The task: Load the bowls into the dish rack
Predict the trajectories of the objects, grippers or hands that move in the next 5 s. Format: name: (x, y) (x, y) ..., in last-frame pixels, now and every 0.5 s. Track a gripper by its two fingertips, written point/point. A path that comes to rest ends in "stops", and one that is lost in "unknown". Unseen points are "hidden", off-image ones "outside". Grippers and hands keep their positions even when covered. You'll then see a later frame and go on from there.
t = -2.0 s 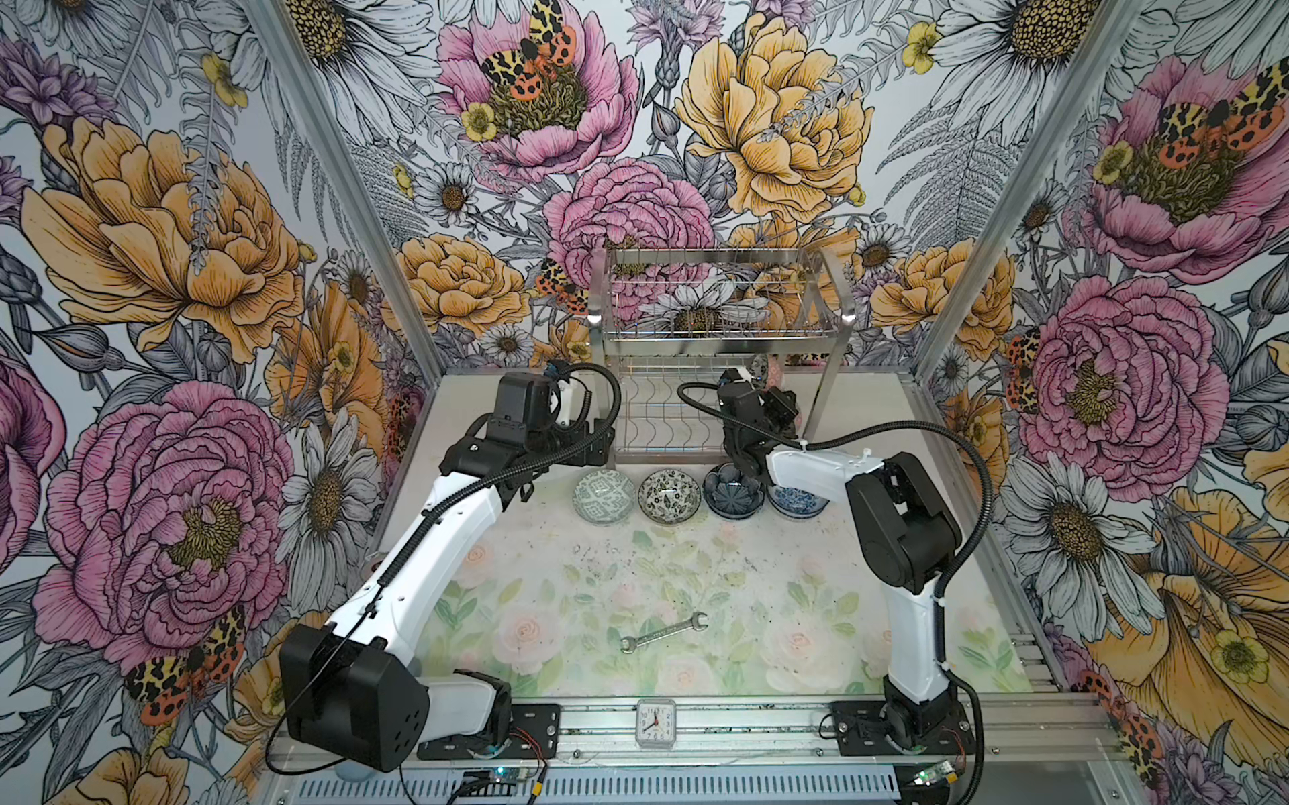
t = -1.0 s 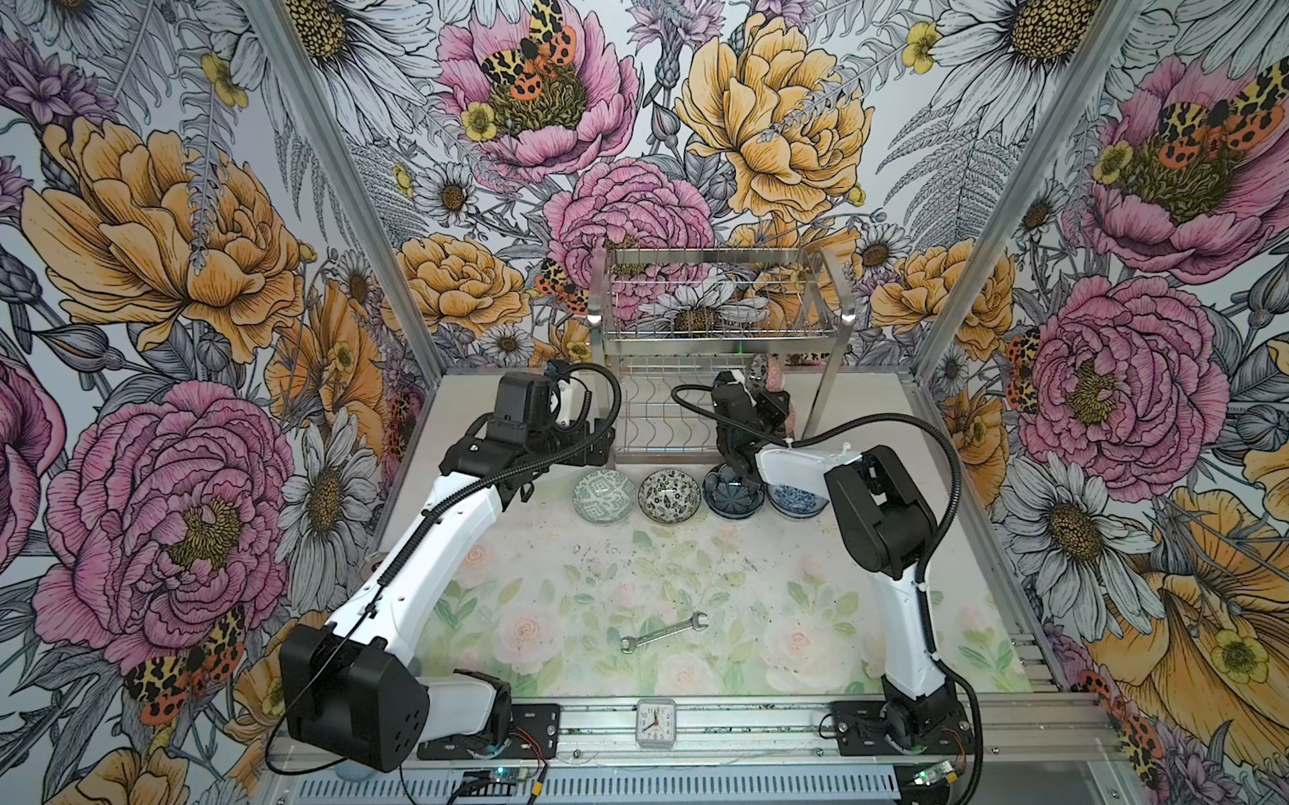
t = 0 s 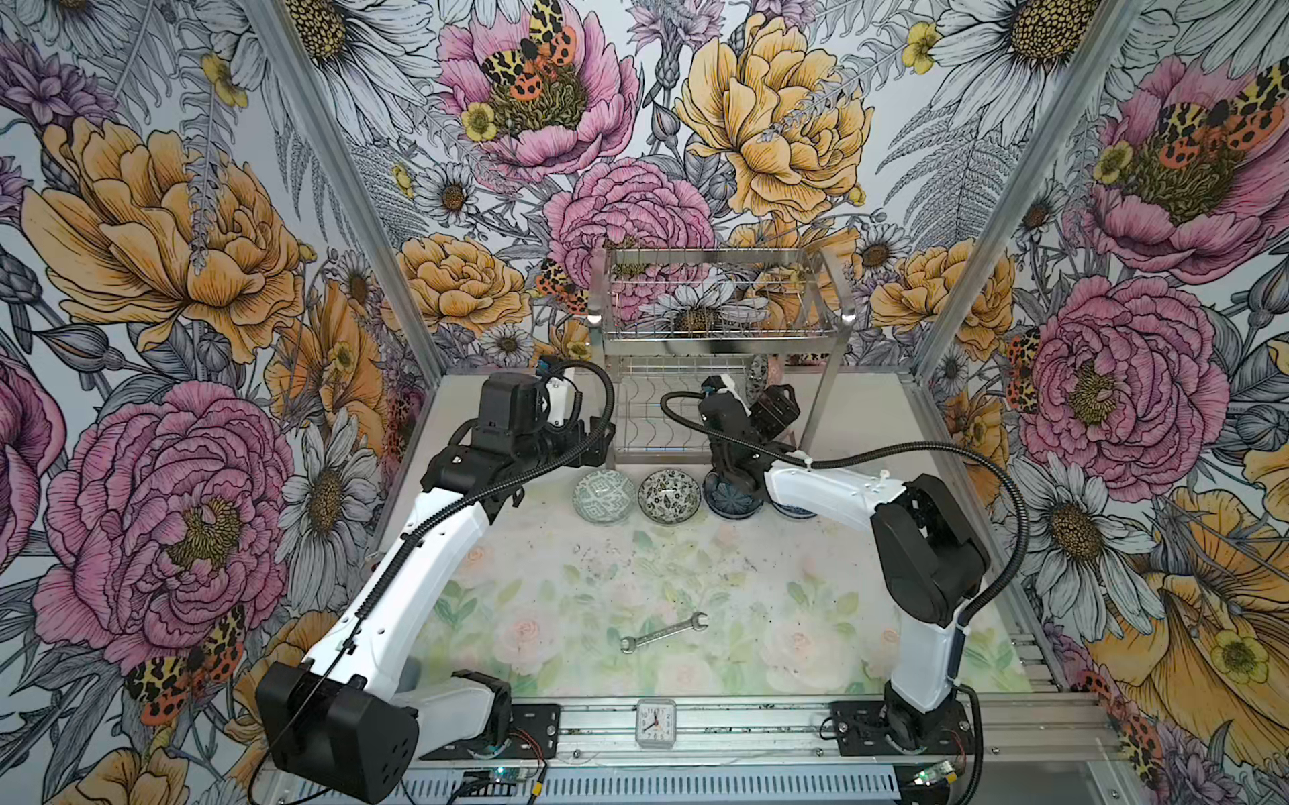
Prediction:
left gripper: (614, 429)/(610, 445) (629, 436)/(624, 453) (648, 444)/(642, 463) (689, 457)/(683, 477) (714, 464)/(706, 480) (723, 469)/(713, 485) (723, 471)/(713, 485) (720, 474)/(712, 484) (718, 476)/(711, 482) stops
right gripper: (771, 402)/(792, 398) (760, 437)/(778, 439) (752, 465)/(769, 473) (773, 455)/(792, 461) stops

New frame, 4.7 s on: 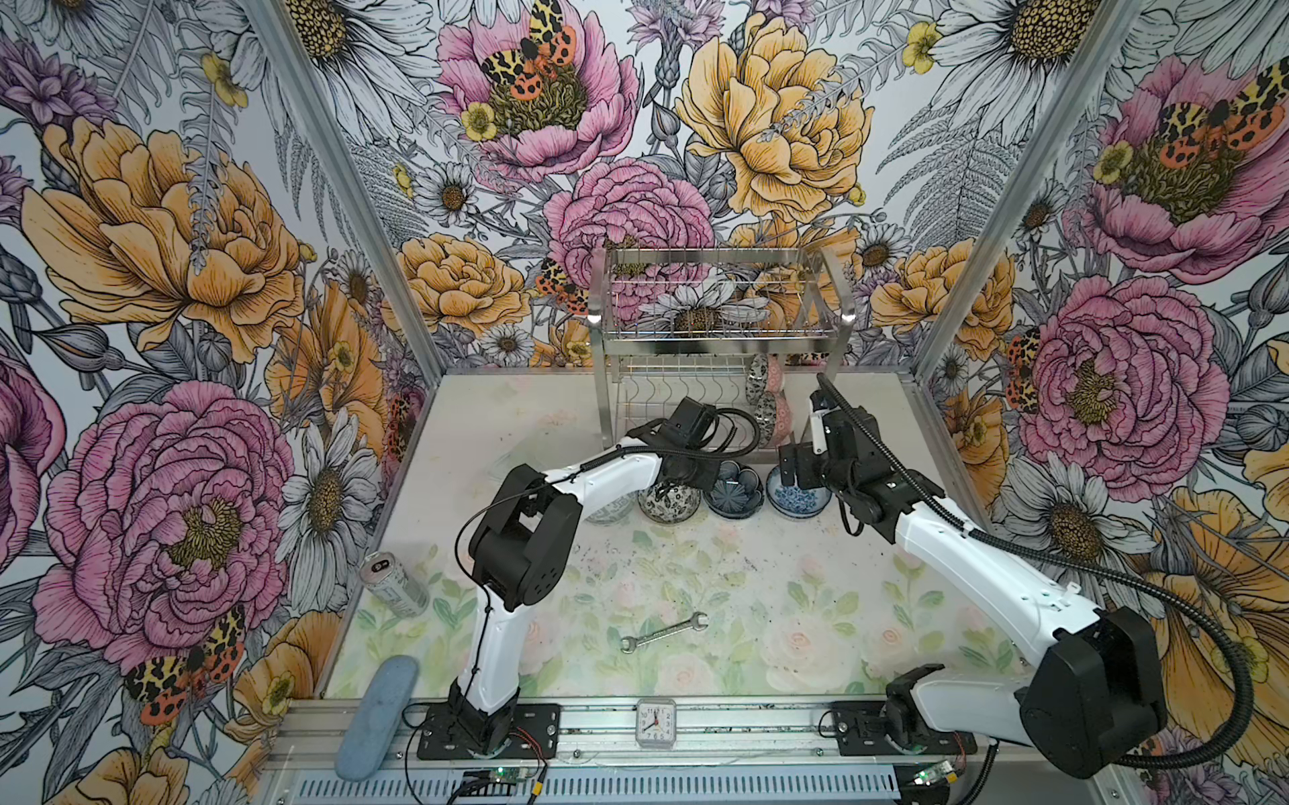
dark blue patterned bowl: (733, 487) (735, 475) (730, 434) (724, 424) (722, 424) (721, 428) (726, 429) (731, 426) (735, 421) hidden hidden
left gripper: (717, 473)/(711, 477) (717, 461)/(711, 467) (710, 427)/(704, 435) (702, 424)/(696, 432) (700, 423)/(694, 435) (689, 415)/(685, 435) (643, 429)/(639, 450) (608, 440)/(604, 460) stops
right gripper: (779, 459)/(798, 465) (779, 459)/(798, 465) (768, 451)/(783, 461) (748, 436)/(756, 452) (742, 431)/(747, 443) (742, 432)/(746, 441) (740, 432)/(745, 438) (740, 427)/(747, 431) (744, 417)/(751, 418) (732, 399)/(740, 399) (729, 382)/(737, 382)

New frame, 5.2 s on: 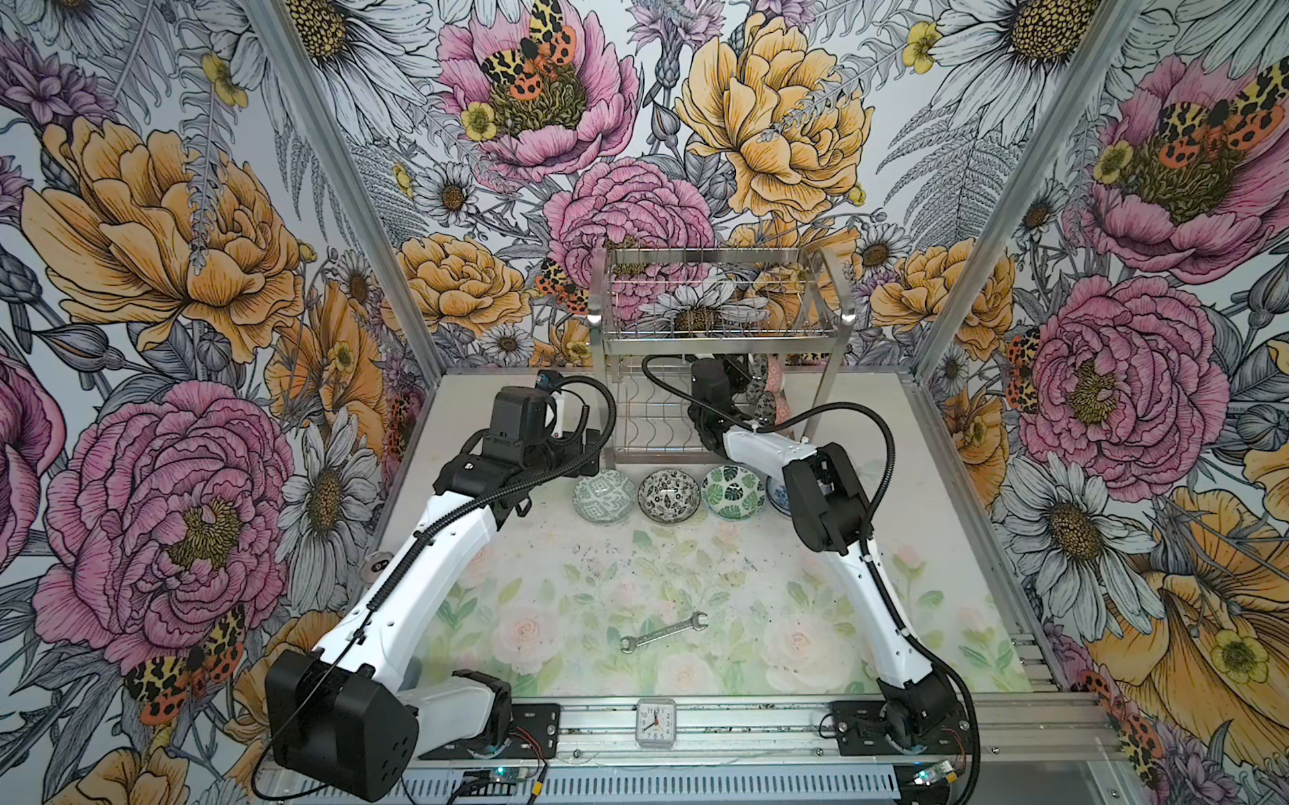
left gripper: (602, 439)/(598, 459) (602, 439)/(598, 459) (602, 439)/(598, 459) (602, 439)/(598, 459) (602, 439)/(598, 459) (602, 440)/(598, 460) (602, 441)/(598, 461) (620, 450)/(614, 471) (669, 466)/(662, 486) (740, 491)/(732, 512) (776, 486)/(767, 504)
right gripper: (733, 376)/(741, 376) (732, 375)/(740, 375) (731, 374)/(739, 374) (727, 374)/(743, 374) (729, 378)/(747, 378) (740, 384)/(759, 383) (751, 389)/(771, 387) (739, 426)/(756, 433) (767, 449)/(784, 458) (798, 458)/(813, 467) (805, 460)/(819, 471)

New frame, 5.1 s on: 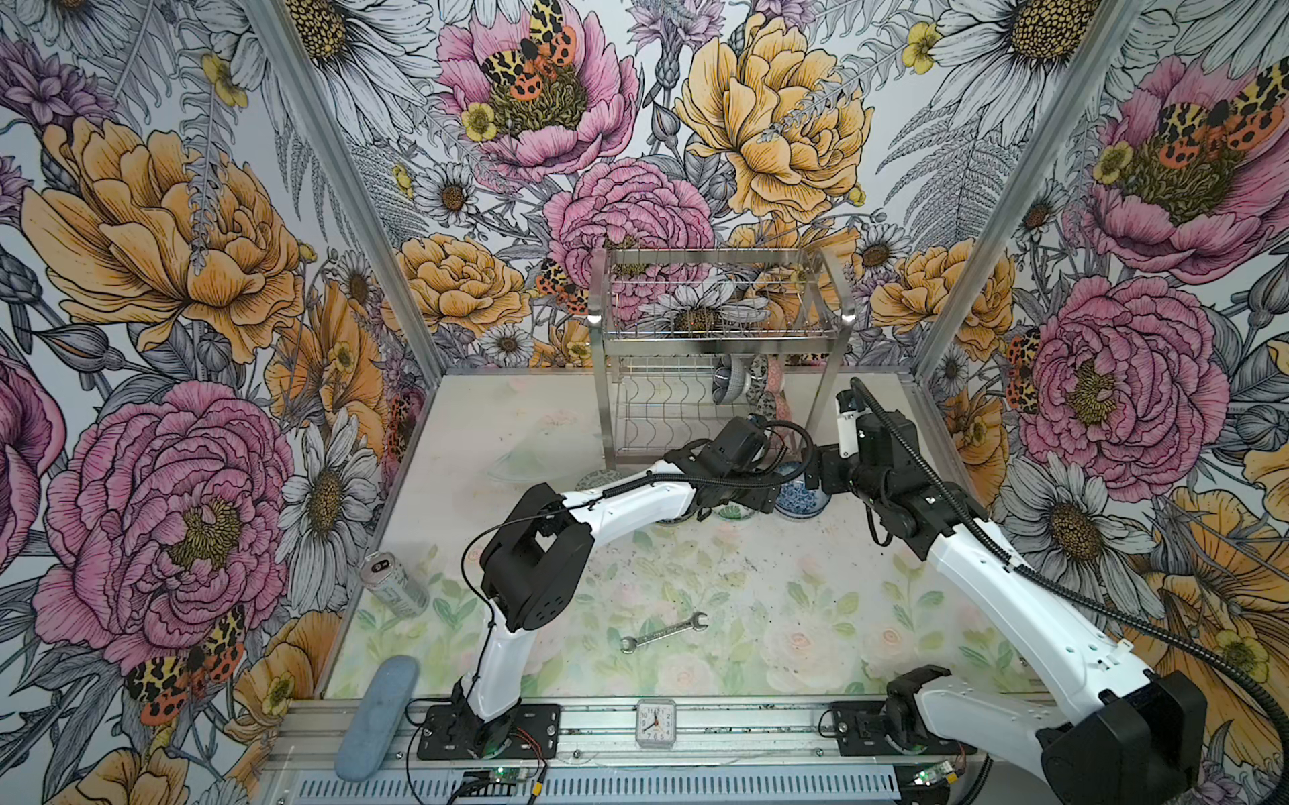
blue and white floral bowl: (798, 493) (798, 493) (798, 493) (798, 493) (798, 493) (798, 493) (798, 493) (798, 492) (800, 486) (798, 476) (769, 452)
left gripper: (781, 483)/(771, 501) (781, 477)/(772, 493) (783, 473)/(773, 489) (783, 469)/(773, 485) (783, 473)/(773, 487) (783, 475)/(773, 487) (781, 477)/(775, 483) (782, 476)/(776, 482) (783, 470)/(777, 476) (779, 461)/(773, 467) (747, 440)/(741, 447)

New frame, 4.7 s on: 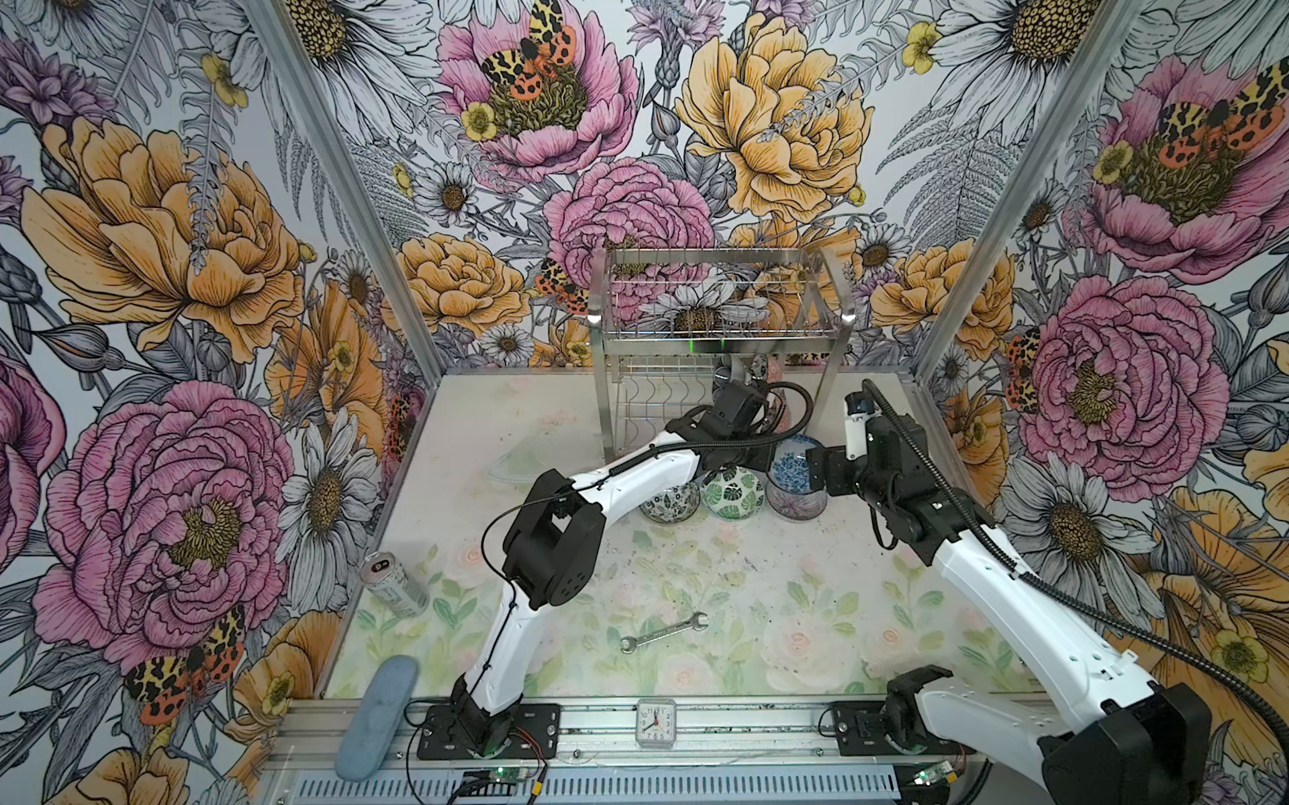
blue and white floral bowl: (796, 465) (755, 446) (729, 434) (726, 433) (726, 434) (730, 433) (733, 433) hidden hidden hidden hidden
left gripper: (775, 451)/(769, 457) (733, 434)/(727, 442) (705, 425)/(699, 433) (698, 420)/(692, 433) (669, 413)/(664, 435) (593, 423)/(589, 444) (581, 437)/(577, 458) stops
right gripper: (810, 461)/(822, 473) (774, 445)/(785, 459) (746, 432)/(755, 448) (740, 431)/(747, 444) (745, 434)/(750, 442) (743, 433)/(750, 440) (742, 429)/(751, 433) (747, 420)/(755, 420) (740, 416)/(748, 416) stops

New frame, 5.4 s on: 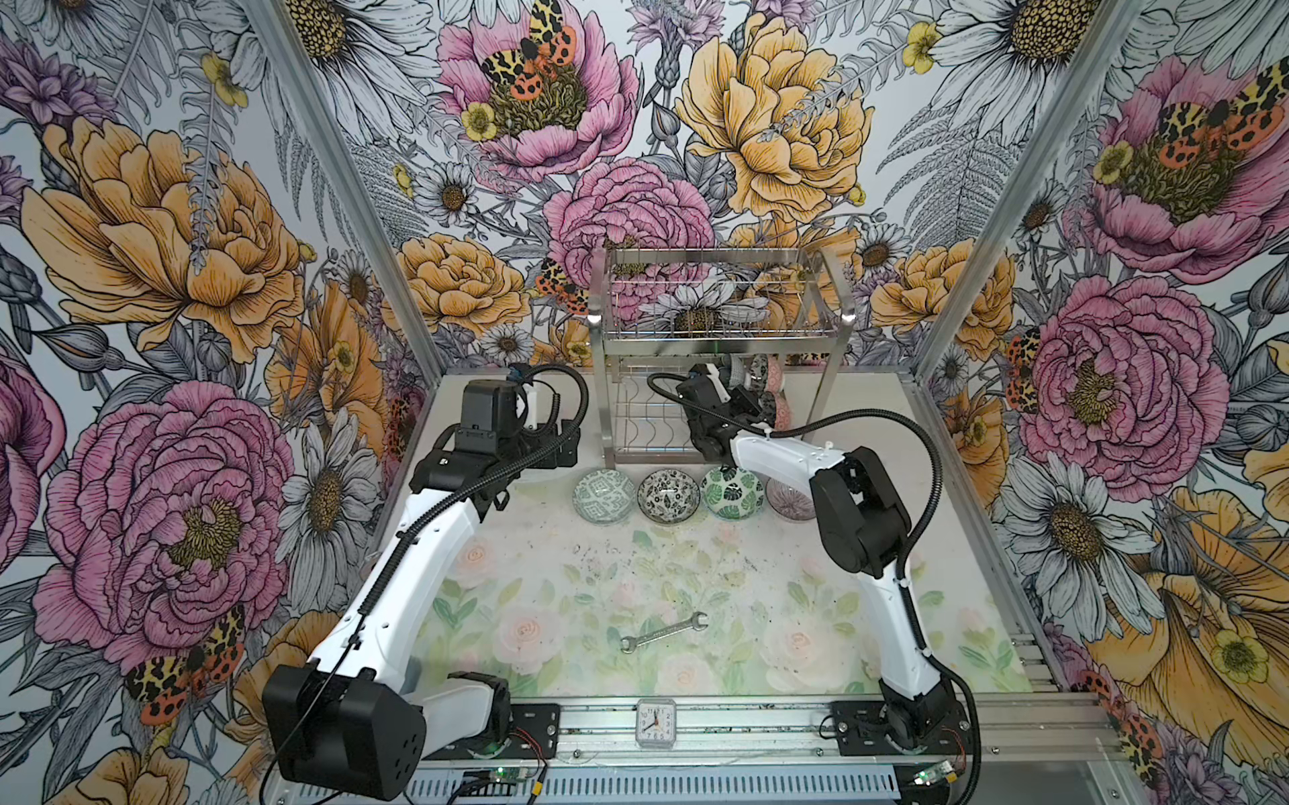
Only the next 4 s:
left gripper: (578, 433)/(574, 453) (578, 433)/(574, 453) (578, 433)/(574, 453) (579, 433)/(575, 453) (583, 433)/(579, 453) (589, 442)/(585, 462) (595, 482)/(593, 502) (591, 499)/(591, 518) (592, 497)/(594, 516)
right gripper: (731, 413)/(739, 413) (727, 413)/(743, 411) (728, 411)/(747, 409) (738, 408)/(758, 404) (730, 423)/(751, 421) (690, 455)/(706, 467) (707, 448)/(721, 460) stops

